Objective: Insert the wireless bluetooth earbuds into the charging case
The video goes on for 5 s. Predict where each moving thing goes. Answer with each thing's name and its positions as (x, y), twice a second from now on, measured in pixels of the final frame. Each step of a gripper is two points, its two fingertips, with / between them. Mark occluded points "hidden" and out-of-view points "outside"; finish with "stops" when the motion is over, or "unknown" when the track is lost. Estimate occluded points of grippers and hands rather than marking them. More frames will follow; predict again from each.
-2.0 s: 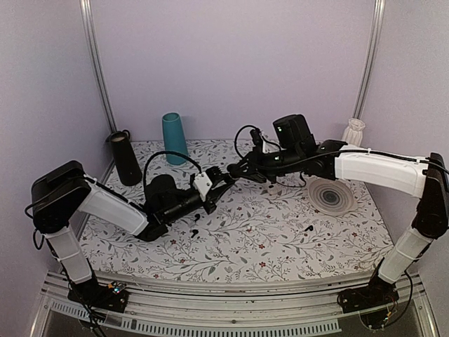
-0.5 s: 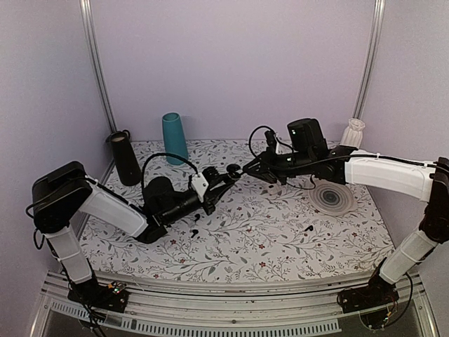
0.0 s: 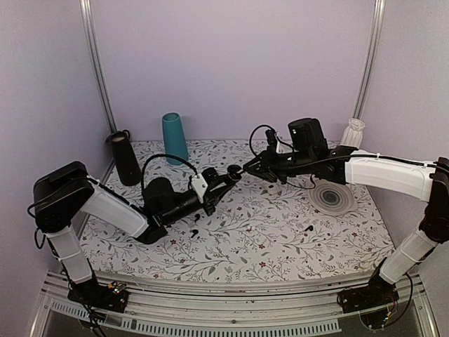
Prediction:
robot's right gripper: (245, 168)/(248, 170) (243, 170)/(246, 172) (244, 170)/(246, 173) (242, 170)/(245, 172) (241, 169)/(244, 171) (239, 168)/(245, 171) (244, 168)/(253, 173) (258, 158)/(263, 159) (247, 169)/(251, 169) stops

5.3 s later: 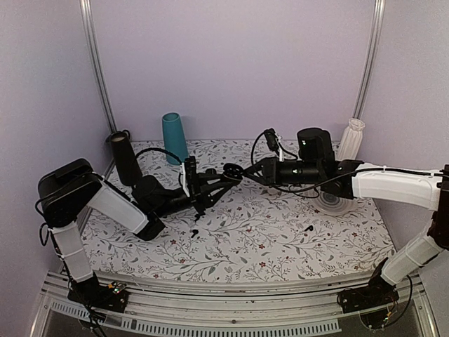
black charging case: (234, 171) (233, 168) (233, 165) (232, 162) (233, 162) (233, 161) (233, 159) (236, 163) (238, 165) stops
robot's left gripper: (229, 178)/(231, 183) (229, 173)/(231, 178) (228, 172)/(231, 177) (227, 169)/(229, 175) (228, 168)/(230, 174) (229, 168)/(231, 173) (230, 166)/(233, 172) (233, 170)/(236, 176) (234, 171)/(237, 178) stops
robot's right gripper: (244, 173)/(248, 174) (246, 170)/(250, 171) (245, 173)/(250, 174) (247, 174)/(254, 170) (241, 167)/(246, 161) (241, 167)/(244, 165) (240, 166)/(243, 166) (239, 168)/(244, 170) (240, 170)/(245, 173) stops

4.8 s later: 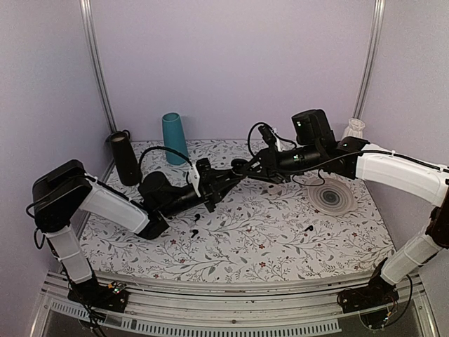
black charging case: (239, 167) (237, 163) (236, 161) (236, 159) (235, 159) (235, 158) (234, 156) (233, 154) (232, 151) (229, 149) (228, 148)
robot's left gripper: (236, 173)/(239, 179) (233, 169)/(236, 175) (232, 167)/(235, 173) (231, 165)/(233, 171) (231, 165)/(233, 171) (231, 165)/(233, 171) (232, 165)/(235, 171) (233, 165)/(237, 171) (230, 161)/(232, 166) (224, 151)/(224, 155) (224, 154)/(224, 158)
robot's right gripper: (241, 172)/(247, 176) (240, 170)/(248, 173) (246, 161)/(253, 162) (258, 162)/(261, 162) (249, 167)/(251, 167) (246, 162)/(249, 162) (247, 165)/(250, 165) (245, 166)/(249, 166) (250, 170)/(256, 165) (258, 171)/(264, 155) (246, 165)/(250, 151)

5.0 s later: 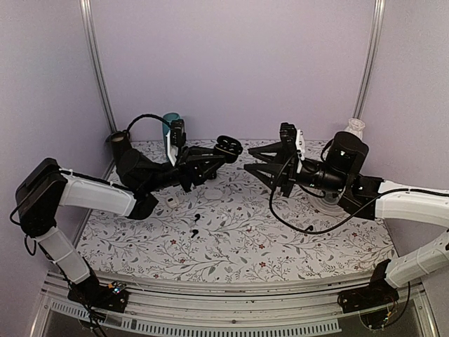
black charging case: (228, 148) (228, 148) (230, 147) (232, 147) (233, 144) (234, 136) (237, 133) (242, 143) (247, 151) (250, 158) (236, 152)
robot's left gripper: (224, 154)/(224, 158) (225, 154)/(224, 159) (226, 154)/(226, 159) (229, 153)/(228, 158) (231, 154)/(231, 158) (233, 145)/(235, 151) (235, 142)/(239, 148) (242, 152)/(247, 158) (244, 155)/(248, 161) (244, 159)/(248, 166) (232, 154)/(234, 159)
robot's right gripper: (245, 166)/(249, 152) (245, 156)/(251, 144) (243, 156)/(248, 146) (242, 155)/(246, 147) (243, 153)/(245, 149) (243, 142)/(245, 139) (243, 138)/(246, 137) (240, 141)/(247, 141) (239, 143)/(251, 144) (252, 134)/(264, 136) (263, 150)/(273, 147)

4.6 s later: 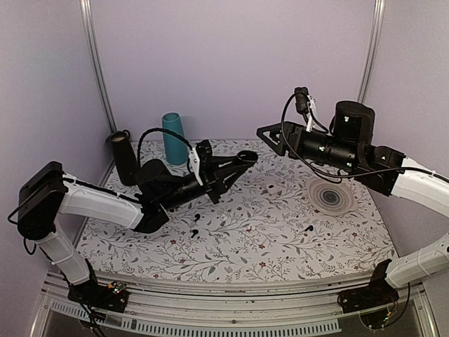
black charging case: (247, 157) (232, 150) (235, 153) (236, 156) (237, 157) (239, 159) (239, 156) (234, 155) (229, 154) (224, 153) (218, 151)
robot's left gripper: (242, 159)/(245, 165) (229, 152)/(230, 156) (233, 156)/(232, 161) (236, 161)/(236, 166) (236, 162)/(236, 167) (237, 164)/(236, 169) (237, 162)/(236, 167) (235, 158)/(236, 163) (227, 157)/(228, 162) (220, 158)/(222, 162) (201, 159)/(203, 162)
robot's right gripper: (258, 131)/(270, 134) (257, 159)/(266, 153) (243, 162)/(251, 153) (244, 155)/(252, 147) (246, 153)/(254, 146) (249, 150)/(258, 143) (252, 147)/(261, 140) (275, 143)/(286, 140) (286, 182)/(301, 187) (302, 214)/(315, 226) (308, 221)/(318, 232)

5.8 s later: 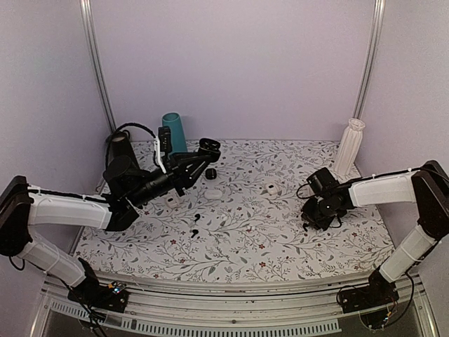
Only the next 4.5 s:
black earbud: (305, 227) (304, 226) (303, 227) (302, 227) (302, 227) (302, 227) (302, 227) (301, 227) (298, 227) (294, 226)
robot's right gripper: (304, 218)/(309, 223) (302, 217)/(310, 220) (296, 222)/(305, 225) (296, 223)/(305, 226) (292, 216)/(300, 215) (293, 221)/(300, 218) (294, 224)/(301, 220) (296, 226)/(302, 222) (296, 226)/(299, 224) (289, 222)/(292, 222)

